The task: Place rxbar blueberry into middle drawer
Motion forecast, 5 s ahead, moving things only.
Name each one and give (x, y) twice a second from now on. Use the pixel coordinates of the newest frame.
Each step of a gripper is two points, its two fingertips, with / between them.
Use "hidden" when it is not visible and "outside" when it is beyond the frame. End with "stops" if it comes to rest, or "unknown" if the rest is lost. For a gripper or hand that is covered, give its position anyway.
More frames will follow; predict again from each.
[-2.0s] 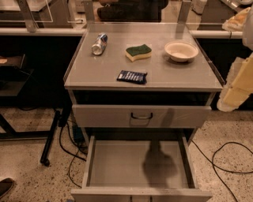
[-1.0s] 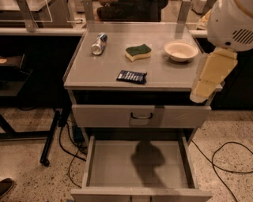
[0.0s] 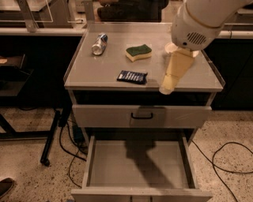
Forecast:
robot gripper with yellow fingers: (165, 92)/(168, 77) (158, 94)/(162, 78) (154, 94)/(158, 77) (142, 88)/(146, 73) (136, 85)/(140, 70) (134, 84)/(138, 69) (132, 82)/(135, 67) (132, 84)/(135, 68) stops

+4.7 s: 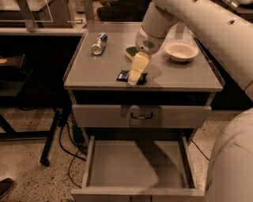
dark blue rxbar blueberry bar: (132, 77) (132, 77) (132, 77) (132, 77) (132, 77) (132, 77) (131, 78) (131, 79) (131, 79) (135, 79) (145, 79)
robot gripper with yellow fingers: (132, 84)/(135, 67) (132, 85)/(135, 68) (132, 86)/(135, 69) (132, 88)/(135, 70) (132, 91)/(134, 72) (132, 90)/(134, 72) (132, 88)/(134, 74) (133, 85)/(134, 75) (133, 84)/(134, 75) (137, 85)/(139, 74) (147, 86)/(149, 75)

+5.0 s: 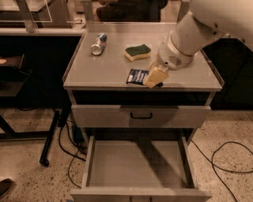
dark blue rxbar blueberry bar: (145, 79) (142, 92) (138, 105) (138, 111) (138, 127) (136, 135) (134, 143) (133, 151) (133, 152) stops
robot gripper with yellow fingers: (147, 86)/(149, 75) (144, 100)/(145, 89) (141, 113)/(142, 102) (141, 118)/(141, 108) (140, 135)/(141, 124) (139, 142)/(140, 132) (137, 149)/(138, 140) (136, 156)/(137, 147) (136, 158)/(137, 150) stops

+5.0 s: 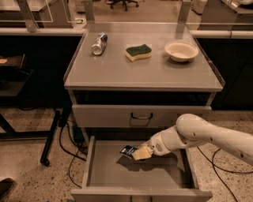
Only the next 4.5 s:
dark blue rxbar blueberry bar: (132, 153) (135, 156) (134, 158) (133, 162) (130, 165) (130, 167) (129, 169) (129, 170) stops
robot gripper with yellow fingers: (135, 159)/(136, 150) (136, 161)/(137, 154) (136, 163)/(137, 156) (134, 167)/(136, 159) (132, 170)/(133, 163) (131, 171)/(132, 164) (130, 172)/(132, 166) (129, 173)/(131, 167) stops

